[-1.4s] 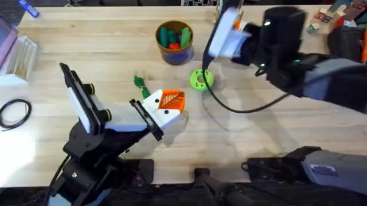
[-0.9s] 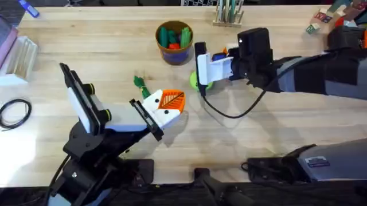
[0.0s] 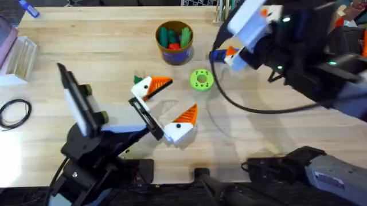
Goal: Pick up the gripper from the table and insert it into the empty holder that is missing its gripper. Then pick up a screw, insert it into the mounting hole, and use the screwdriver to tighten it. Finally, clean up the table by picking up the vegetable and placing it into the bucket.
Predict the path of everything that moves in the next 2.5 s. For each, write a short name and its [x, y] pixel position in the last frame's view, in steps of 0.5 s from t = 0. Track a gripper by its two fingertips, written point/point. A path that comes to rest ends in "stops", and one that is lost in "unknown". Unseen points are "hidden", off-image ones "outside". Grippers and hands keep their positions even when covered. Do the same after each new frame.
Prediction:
green toy vegetable: [142, 88] [142, 88] [142, 88] [142, 88] [144, 84] [165, 40]
left gripper: [173, 81]/[197, 104] [122, 60]/[159, 68] [127, 71]/[161, 65] [133, 93]/[160, 80] [140, 90]/[150, 84] [163, 36]/[168, 33]
right gripper: [229, 46]/[256, 11] [236, 30]/[266, 3] [231, 32]/[261, 4] stops

